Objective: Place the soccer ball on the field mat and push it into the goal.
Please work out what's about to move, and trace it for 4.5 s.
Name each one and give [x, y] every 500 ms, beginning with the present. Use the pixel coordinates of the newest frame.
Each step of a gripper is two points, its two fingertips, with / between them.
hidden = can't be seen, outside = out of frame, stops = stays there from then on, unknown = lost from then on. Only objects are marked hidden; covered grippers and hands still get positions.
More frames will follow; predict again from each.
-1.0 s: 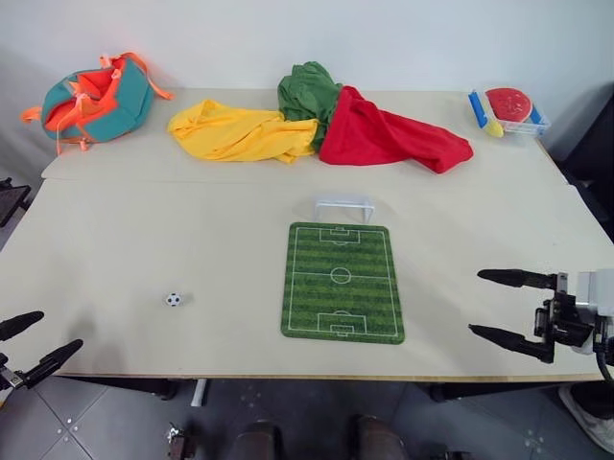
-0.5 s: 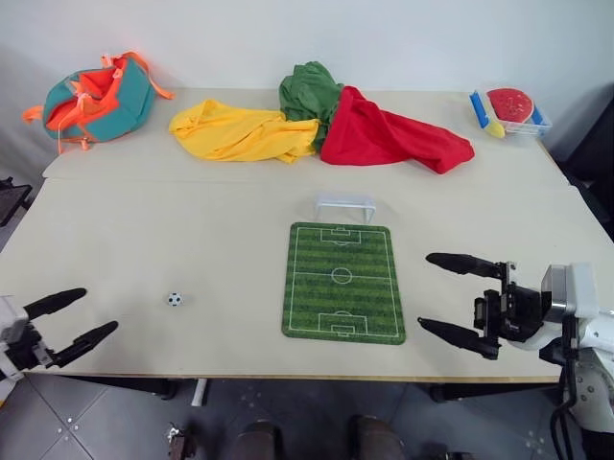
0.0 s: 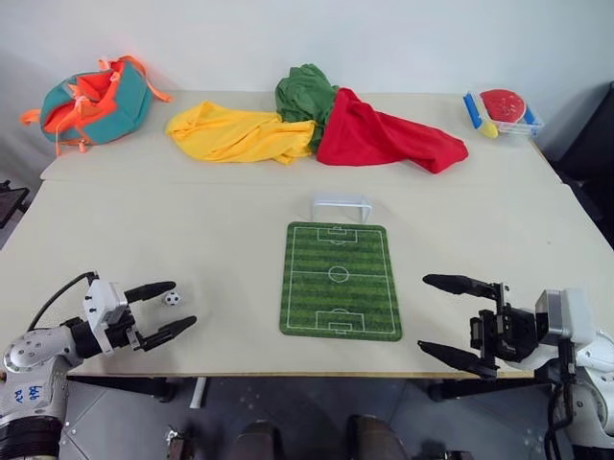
small soccer ball: [172, 298] [175, 299] [219, 259] [342, 308] [349, 319] [348, 319] [346, 318] [353, 320] [350, 319] [352, 289]
left gripper: [176, 284]/[197, 318] [185, 288]/[193, 300] [233, 251]/[238, 265] [357, 304]/[358, 320] [362, 314]/[363, 330] [350, 297]/[354, 324] [338, 280]/[345, 318] [308, 330]/[309, 345] [361, 348]/[363, 356] [366, 295]/[367, 300]
right gripper: [422, 279]/[417, 342] [453, 299]/[443, 356] [462, 294]/[452, 359] [510, 301]/[497, 366] [509, 324]/[497, 384] [501, 324]/[489, 384] [493, 325]/[481, 383] [492, 324]/[481, 385] [497, 324]/[485, 379] [500, 310]/[475, 359]

